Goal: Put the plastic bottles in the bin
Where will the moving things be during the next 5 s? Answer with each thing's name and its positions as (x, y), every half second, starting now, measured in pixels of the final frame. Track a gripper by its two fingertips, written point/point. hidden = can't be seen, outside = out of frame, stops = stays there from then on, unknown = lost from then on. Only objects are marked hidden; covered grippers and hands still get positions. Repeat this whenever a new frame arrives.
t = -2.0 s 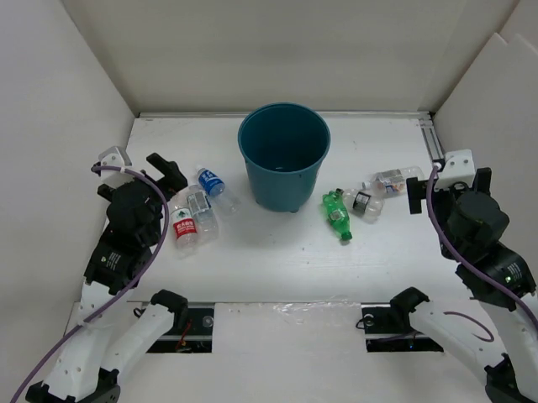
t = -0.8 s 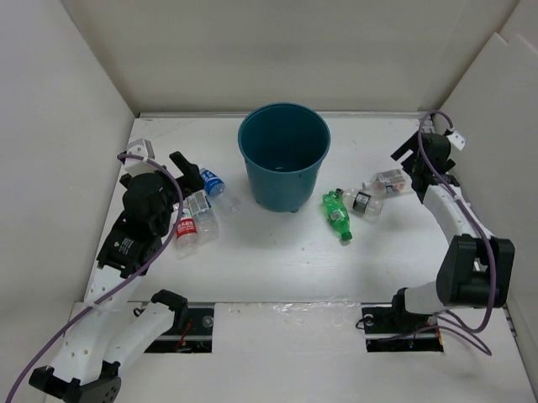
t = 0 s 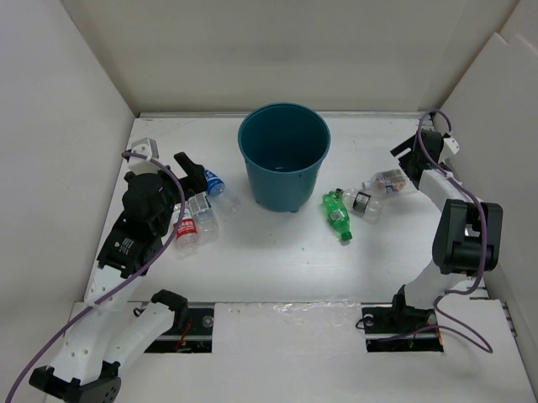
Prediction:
clear bottle with blue-orange label: (393, 181) (393, 181) (393, 183) (399, 160) (407, 120) (370, 94) (315, 97) (269, 98) (280, 109) (288, 146) (286, 164)
robot's left gripper: (168, 177)/(201, 166) (170, 177)/(203, 167) (171, 177)/(204, 167) (171, 177)/(204, 167) (163, 128)/(199, 118) (257, 91)/(281, 109) (270, 106)/(287, 130) (276, 114)/(280, 120) (280, 106)/(290, 112) (270, 98)/(293, 108) (198, 74)/(232, 65)
robot's right gripper: (398, 153)/(414, 173) (402, 158)/(416, 179) (401, 168)/(415, 188) (401, 168)/(410, 180) (418, 91)/(430, 103) (362, 50)/(378, 49) (269, 86)/(275, 71) (258, 92)/(259, 73) (325, 90)/(347, 67) (365, 131)/(395, 117) (358, 196)/(381, 183)

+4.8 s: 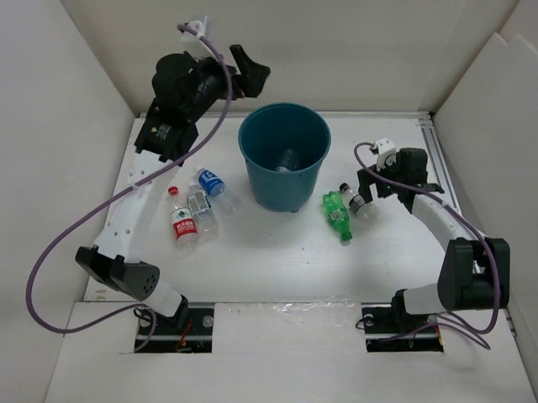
black-label bottle: (359, 204) (360, 203) (371, 199) (379, 136) (356, 100) (318, 106) (304, 127) (282, 158) hidden hidden hidden
green bottle: (337, 215) (337, 215) (337, 215) (337, 215) (337, 215) (337, 215) (337, 215) (337, 215) (337, 215) (343, 214) (360, 208)
robot's left gripper: (236, 69)/(268, 68) (191, 90)/(226, 79) (189, 94)/(224, 83) (256, 88)/(280, 92) (317, 97)/(330, 112) (322, 97)/(327, 106) (307, 99)/(317, 104) (279, 103)/(307, 107) (263, 115)/(292, 118) (261, 132)/(287, 139) (321, 172)/(345, 190)
robot's right gripper: (359, 190)/(383, 178) (356, 207)/(378, 195) (359, 211)/(374, 205) (385, 150)/(407, 143) (330, 117)/(349, 100) (295, 125)/(311, 104) (325, 142)/(353, 118) (338, 206)/(363, 187) (333, 225)/(357, 211) (328, 219)/(342, 211) (354, 210)/(369, 204)

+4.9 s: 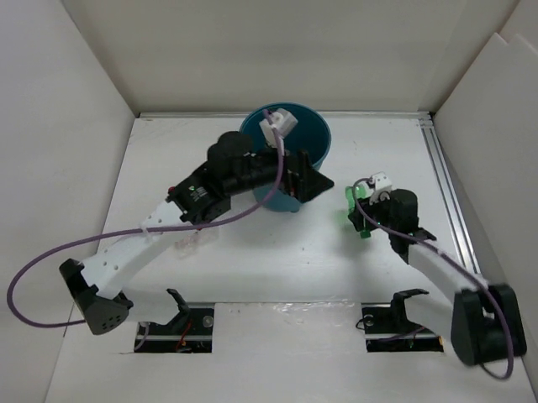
green bottle: (358, 210) (369, 198) (381, 186) (360, 153) (317, 136) (277, 153) hidden hidden hidden hidden hidden
red-label bottle: (182, 222) (182, 222) (182, 222) (182, 222) (182, 222) (182, 222) (182, 222) (182, 222) (182, 222) (180, 222) (172, 218)
robot's left gripper: (309, 165)/(333, 182) (346, 174)/(372, 192) (365, 163)/(388, 183) (378, 167)/(389, 179) (292, 86)/(309, 87) (252, 88)/(283, 82) (150, 178)/(169, 155) (162, 209)/(181, 186) (168, 220)/(188, 200) (170, 229)/(190, 211) (170, 222)/(173, 218)
robot's right gripper: (348, 215)/(362, 210) (375, 192)/(394, 181) (364, 200)/(380, 184) (363, 197)/(380, 178) (358, 194)/(385, 171) (357, 194)/(383, 171) (366, 186)/(395, 163) (360, 189)/(388, 164) (360, 193)/(387, 168) (359, 196)/(387, 170) (354, 200)/(379, 172)

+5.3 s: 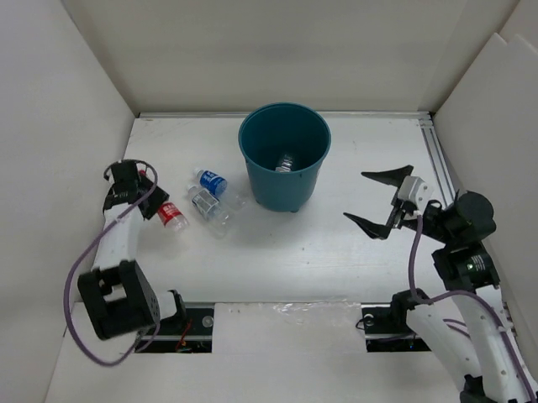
red-label bottle: (163, 205) (141, 152) (159, 145) (192, 126) (231, 106) (266, 134) (279, 154) (280, 159) stops
clear bottle with pale label: (209, 210) (209, 210) (209, 210) (209, 210) (209, 210) (209, 210) (209, 210) (209, 210) (209, 211) (200, 209) (180, 180)
robot's left gripper: (159, 206)/(165, 199) (139, 150)/(147, 144) (160, 135)/(169, 134) (169, 133)/(184, 137) (155, 135)/(177, 124) (169, 170)/(187, 150) (186, 203)/(203, 181) (194, 214)/(210, 191) (195, 214)/(209, 193) (187, 216)/(198, 200) (148, 168)/(162, 151)
robot's right gripper: (343, 211)/(360, 173) (245, 205)/(250, 164) (178, 196)/(179, 160) (171, 174)/(171, 166) (237, 133)/(241, 121) (268, 133)/(281, 106) (283, 126)/(301, 95) (287, 146)/(303, 115) (294, 155)/(310, 123) (294, 159)/(308, 126) (237, 168)/(243, 127)

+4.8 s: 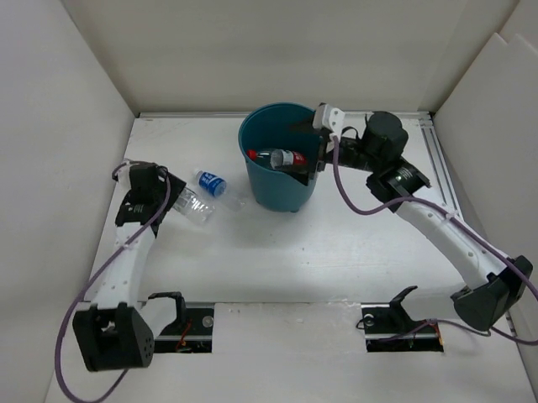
clear bottle with pale label: (182, 200) (177, 154) (204, 127) (243, 108) (291, 131) (293, 157) stops
blue-label bottle: (219, 188) (219, 188) (219, 188) (219, 188) (219, 188) (219, 188) (219, 188) (219, 188) (193, 177) (183, 131) (193, 139)
robot's left gripper: (168, 201)/(180, 184) (149, 131)/(167, 121) (172, 131)/(192, 134) (157, 127)/(183, 122) (170, 138)/(190, 122) (194, 176)/(210, 154) (199, 188)/(216, 166) (207, 184)/(212, 178) (177, 176)/(181, 168) (162, 109)/(171, 105) (179, 113)/(188, 117)
robot's right gripper: (274, 166)/(283, 129) (200, 172)/(205, 135) (175, 176)/(176, 150) (197, 154)/(200, 133) (266, 117)/(280, 93) (281, 115)/(298, 83) (279, 136)/(295, 107) (283, 145)/(298, 115) (281, 154)/(295, 123) (247, 165)/(257, 128) (197, 170)/(203, 136)

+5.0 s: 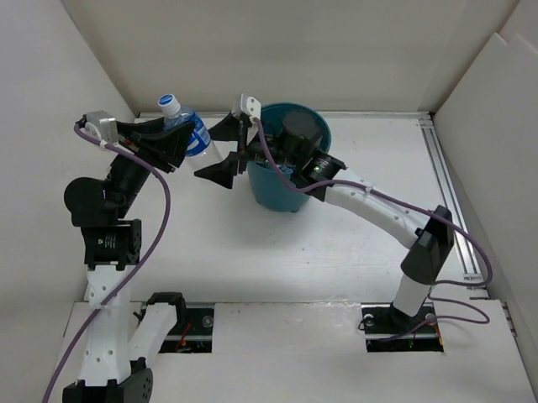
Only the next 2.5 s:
blue-label bottle: (193, 139) (200, 141) (265, 133) (285, 138) (275, 146) (275, 146)
robot's left gripper: (181, 114)/(190, 118) (168, 111)/(197, 117) (152, 114)/(182, 111) (149, 117)/(179, 111) (144, 122)/(173, 110) (126, 141)/(156, 122)
robot's right gripper: (194, 172)/(200, 137) (190, 169)/(192, 151) (265, 120)/(273, 105) (282, 123)/(297, 95) (331, 117)/(361, 89) (427, 150)/(478, 129)

